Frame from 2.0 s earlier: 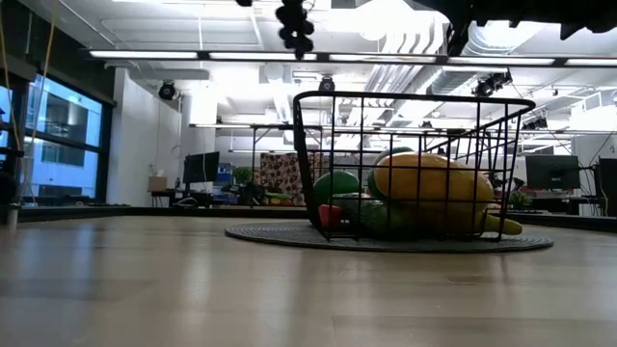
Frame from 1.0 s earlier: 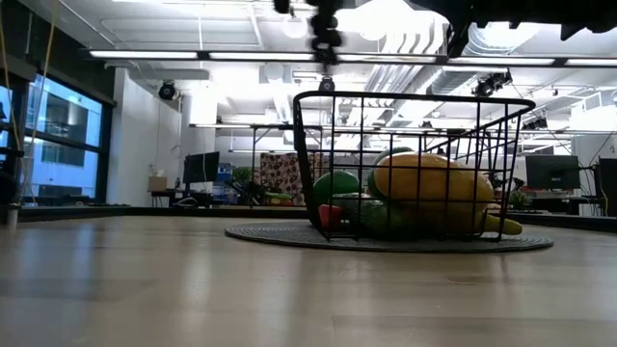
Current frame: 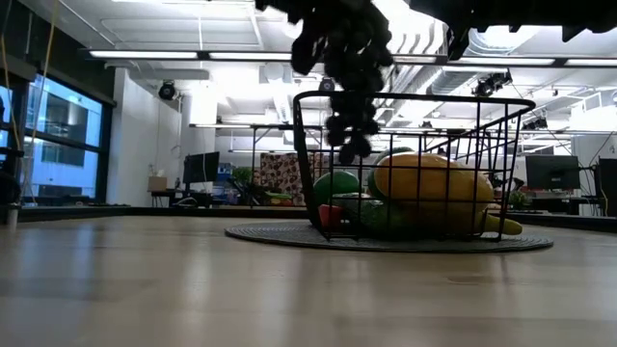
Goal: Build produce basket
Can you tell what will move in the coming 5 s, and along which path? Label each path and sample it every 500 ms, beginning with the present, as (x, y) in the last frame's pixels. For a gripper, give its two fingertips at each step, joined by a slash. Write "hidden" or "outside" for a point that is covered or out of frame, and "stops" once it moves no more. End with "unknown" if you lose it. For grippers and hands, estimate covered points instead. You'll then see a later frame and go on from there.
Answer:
dark grape bunch: (354, 92) (344, 135) (349, 132) (333, 175) (333, 180) (334, 184) (333, 188) stops
robot's left gripper: (388, 27)/(388, 27) (384, 70)/(384, 70) (382, 70)/(382, 70) (367, 125)/(367, 124) (366, 145)/(369, 142) (363, 144)/(375, 134) (373, 102)/(386, 87) (323, 5)/outside outside (222, 5)/outside (222, 7)/outside

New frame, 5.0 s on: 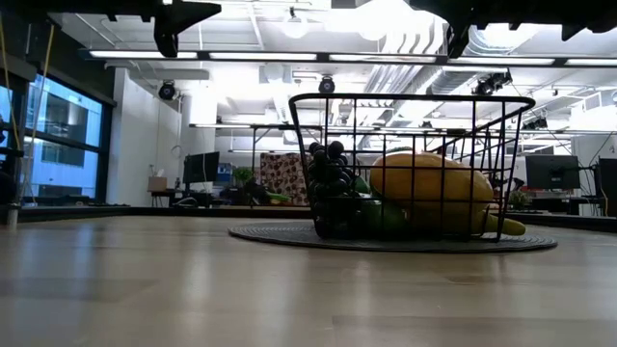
robot's left gripper: (222, 7)/outside (222, 4)/outside (220, 2)/(220, 2) (220, 7)/(220, 7) (221, 10)/(221, 10) (220, 15)/(220, 15) stops
robot's right gripper: outside outside (411, 1)/(411, 1) (409, 10)/(407, 39) (425, 1)/(432, 38) (543, 76)/(577, 99) outside outside outside outside outside

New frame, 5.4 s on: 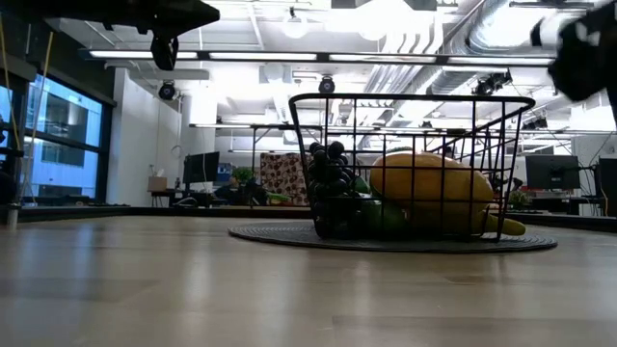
pinkish-brown vegetable: hidden hidden hidden (409, 15) (410, 24) (418, 74) (429, 142) hidden hidden hidden hidden
robot's left gripper: (220, 16)/(220, 16) (220, 10)/(220, 10) outside outside stops
robot's right gripper: outside outside outside outside outside (383, 40)/(385, 52) (411, 152)/(421, 158) (410, 165)/(421, 170) (405, 165)/(421, 172) (392, 141)/(413, 153) (389, 15)/(393, 40)

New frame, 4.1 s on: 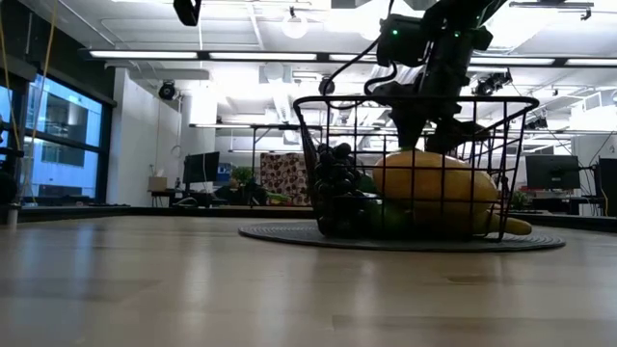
robot's right gripper: (404, 165)/(424, 172) (382, 119)/(400, 134) outside/(388, 21) (365, 24)/(367, 45) outside/(383, 10) outside/(383, 6) outside/(383, 8) outside/(392, 9) outside outside outside

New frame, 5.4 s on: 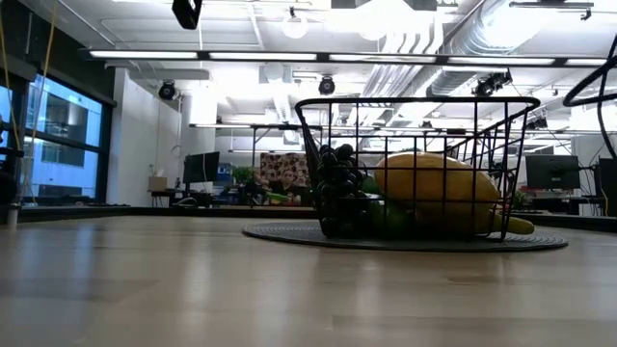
dark green avocado: hidden hidden hidden hidden (415, 3) hidden (391, 11) (391, 10) (390, 10) (370, 96) (361, 150)
robot's right gripper: outside outside outside outside outside/(439, 14) outside outside/(378, 19) outside/(378, 16) outside/(378, 20) (357, 95)/(366, 108) (347, 144)/(357, 157)

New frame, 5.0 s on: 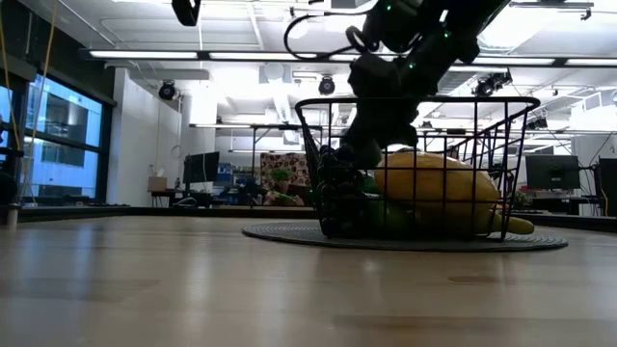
dark green avocado: (361, 150) (363, 176) stops
robot's left gripper: outside outside outside outside outside outside outside (237, 1)/outside (237, 5)/outside (156, 58)/(161, 18) outside
robot's right gripper: (347, 144)/(357, 157) (352, 133)/(365, 152) (386, 60)/(390, 99) outside/(369, 17) outside/(369, 18) (370, 11)/(370, 13) (370, 10)/(370, 10) (370, 7)/(370, 7) (370, 7)/(370, 7) (371, 15)/(371, 15) (375, 30)/(375, 30)

